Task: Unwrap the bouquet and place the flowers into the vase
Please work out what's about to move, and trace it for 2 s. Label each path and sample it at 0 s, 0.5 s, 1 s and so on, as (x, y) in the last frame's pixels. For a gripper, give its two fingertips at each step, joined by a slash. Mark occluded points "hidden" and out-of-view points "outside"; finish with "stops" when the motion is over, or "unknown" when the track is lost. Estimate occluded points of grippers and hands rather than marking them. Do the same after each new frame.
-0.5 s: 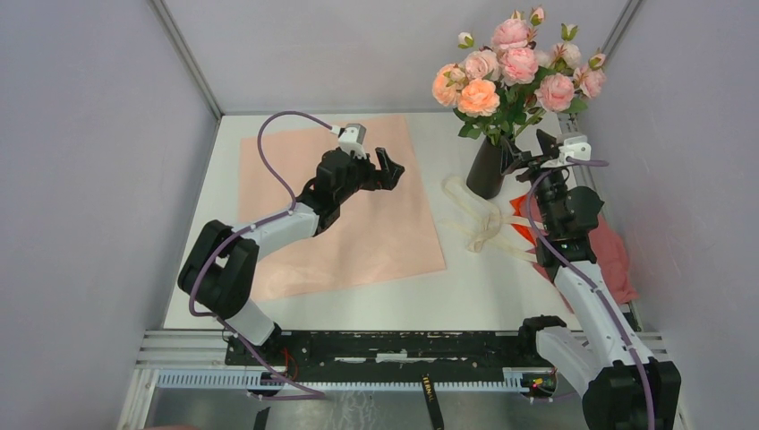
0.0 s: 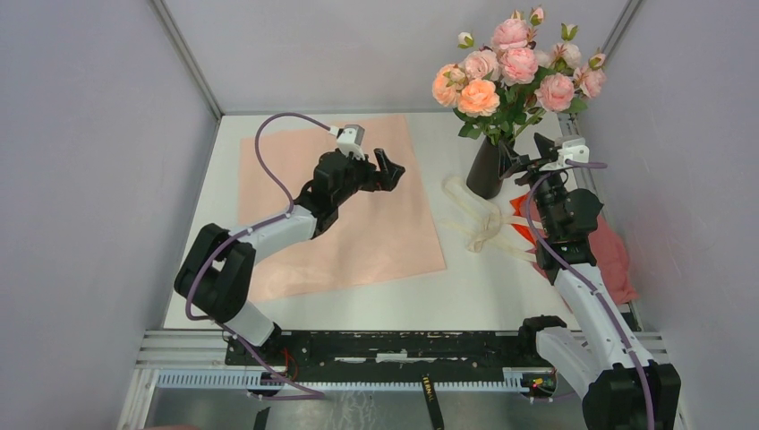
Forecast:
robot's right gripper: (501, 140)/(533, 133) (500, 140)/(532, 133) (499, 143)/(531, 136) (488, 146)/(520, 136) (485, 148)/(517, 136)

